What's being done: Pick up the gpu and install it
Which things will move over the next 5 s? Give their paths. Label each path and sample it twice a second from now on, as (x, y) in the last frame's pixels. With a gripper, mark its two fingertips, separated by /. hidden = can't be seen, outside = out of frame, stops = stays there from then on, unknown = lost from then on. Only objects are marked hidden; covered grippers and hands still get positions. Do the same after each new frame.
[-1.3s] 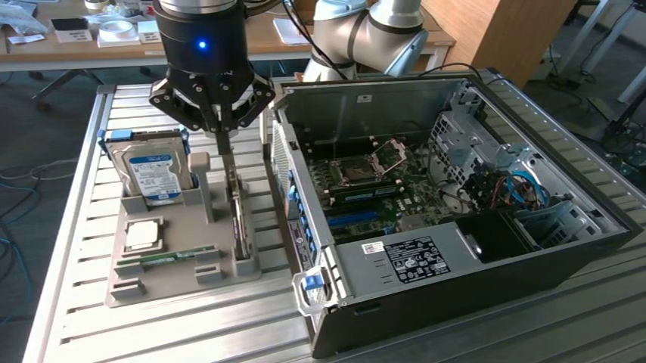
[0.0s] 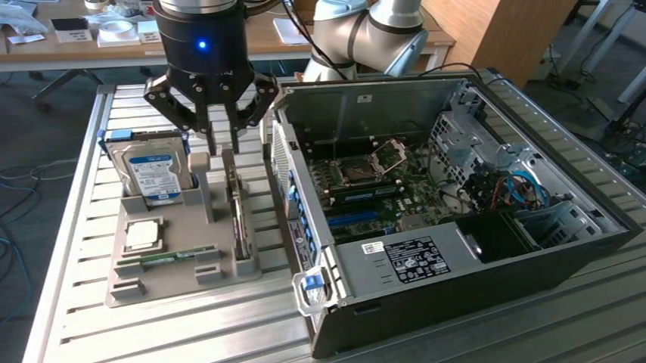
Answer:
gripper: (232, 151)/(218, 152) (238, 150)/(212, 152) (239, 154)/(212, 156) (239, 159)/(213, 161) (240, 164)/(214, 166) (240, 166)/(215, 169) (240, 169)/(215, 171) (240, 169)/(215, 171) (240, 171)/(215, 173) (241, 175)/(216, 177) (241, 179)/(217, 181)

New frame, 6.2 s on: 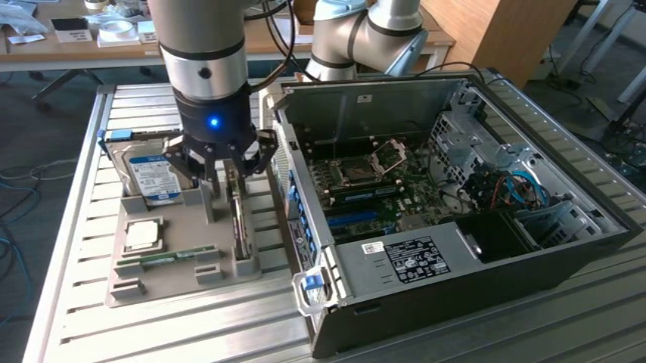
gripper: (243, 192)/(219, 194) (243, 193)/(219, 196) (243, 194)/(220, 196) (244, 196)/(221, 198) (245, 200)/(222, 202) (245, 203)/(223, 206) (247, 204)/(224, 206) (247, 207)/(225, 210) (247, 211)/(226, 213) stops

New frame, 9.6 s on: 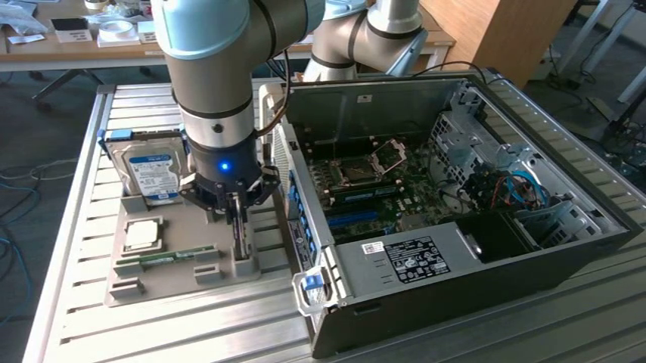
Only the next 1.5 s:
gripper: (243, 219)/(232, 221) (243, 218)/(232, 220) (243, 213)/(231, 215) (242, 206)/(230, 208)

